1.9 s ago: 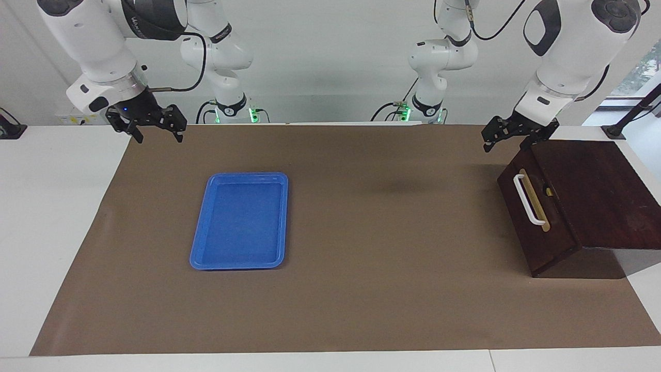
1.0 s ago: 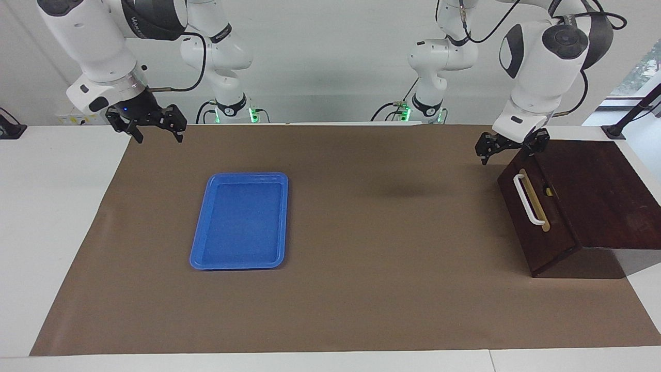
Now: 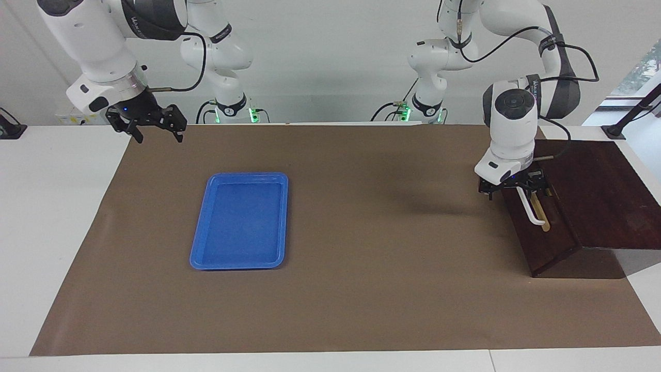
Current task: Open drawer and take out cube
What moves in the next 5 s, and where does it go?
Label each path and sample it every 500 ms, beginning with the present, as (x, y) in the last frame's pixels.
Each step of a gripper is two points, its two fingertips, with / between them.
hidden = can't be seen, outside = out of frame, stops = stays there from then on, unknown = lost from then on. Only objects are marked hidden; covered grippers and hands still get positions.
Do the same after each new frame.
wooden drawer with white handle: (570, 200) (570, 200) (570, 200) (568, 200) (560, 200) (540, 200) (527, 200) stops
yellow cube: hidden hidden hidden hidden (544, 198) (524, 198) (511, 198) stops
robot's left gripper: (493, 198)/(528, 196) (505, 205)/(539, 203) (504, 206)/(538, 204) (495, 209)/(528, 207) (484, 209)/(517, 209) (463, 208)/(495, 208) (449, 205)/(481, 205) (460, 194)/(494, 194) (474, 186)/(508, 180) (508, 190)/(526, 170) (522, 197)/(519, 169)

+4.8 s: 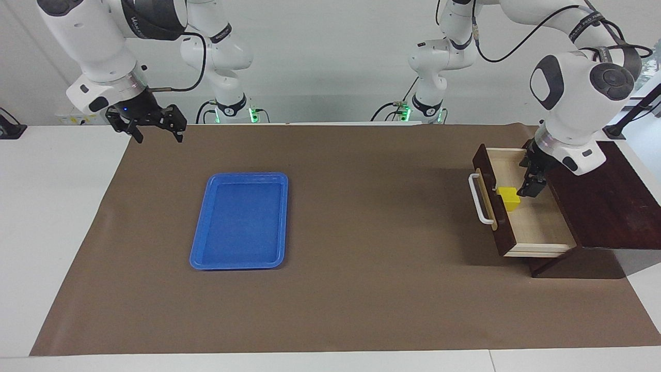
yellow cube: (509, 198) (509, 198) (509, 198) (508, 198) (507, 195) (507, 192) (505, 184) (423, 182) (383, 178) (377, 180) (374, 181)
robot's left gripper: (522, 194)/(524, 167) (526, 201)/(519, 174) (523, 205)/(515, 179) (518, 206)/(510, 181) (515, 203)/(509, 183) (517, 202)/(510, 188) (523, 192)/(515, 175) (432, 188)/(425, 172) (392, 186)/(386, 170) (387, 188)/(382, 172) (384, 189)/(379, 173)
robot's right gripper: (142, 140)/(179, 139) (142, 140)/(179, 139) (142, 140)/(179, 139) (143, 140)/(180, 139) (144, 140)/(181, 139) (151, 139)/(186, 139) (204, 138)/(228, 147) (282, 154)/(297, 173) (331, 170)/(338, 194) (353, 173)/(360, 198) (362, 172)/(369, 198)

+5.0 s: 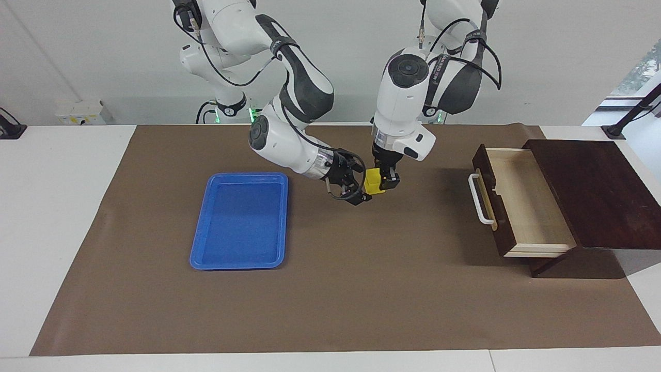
wooden drawer with white handle: (526, 200) (526, 200) (526, 200) (526, 200) (526, 200) (526, 200) (526, 200) (526, 200) (527, 200) (558, 200) (573, 200)
yellow cube: (374, 181) (374, 181) (374, 181) (374, 181) (373, 181) (364, 186) (315, 211) (268, 227) (257, 232) stops
robot's left gripper: (384, 189)/(379, 173) (384, 190)/(378, 174) (384, 190)/(378, 175) (383, 189)/(378, 174) (383, 189)/(378, 174) (388, 193)/(379, 167) (420, 200)/(413, 173) (456, 199)/(450, 174) (487, 202)/(480, 177) (517, 204)/(513, 178) (541, 203)/(538, 177)
robot's right gripper: (363, 172)/(369, 198) (368, 170)/(375, 196) (367, 172)/(373, 198) (370, 179)/(374, 194) (370, 179)/(374, 194) (367, 181)/(371, 196) (312, 209)/(312, 227) (267, 225)/(267, 241) (256, 229)/(256, 245) stops

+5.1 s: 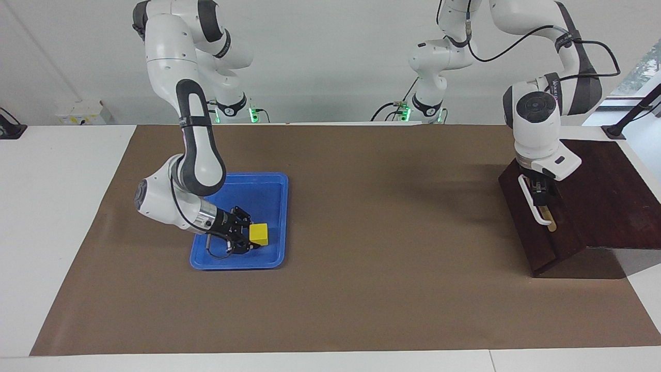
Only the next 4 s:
robot's left gripper: (540, 203)/(537, 177) (510, 206)/(507, 180) (478, 184)/(477, 161) (460, 154)/(480, 138) (475, 138)/(506, 134) (479, 140)/(511, 137) (483, 149)/(516, 147) (482, 150)/(515, 148) (478, 151)/(511, 149)
robot's right gripper: (259, 231)/(258, 247) (257, 225)/(257, 250) (255, 221)/(256, 248) (219, 197)/(231, 217) (166, 173)/(197, 178) (150, 123)/(185, 126) (140, 135)/(177, 136) (141, 129)/(178, 130) (142, 129)/(179, 130)

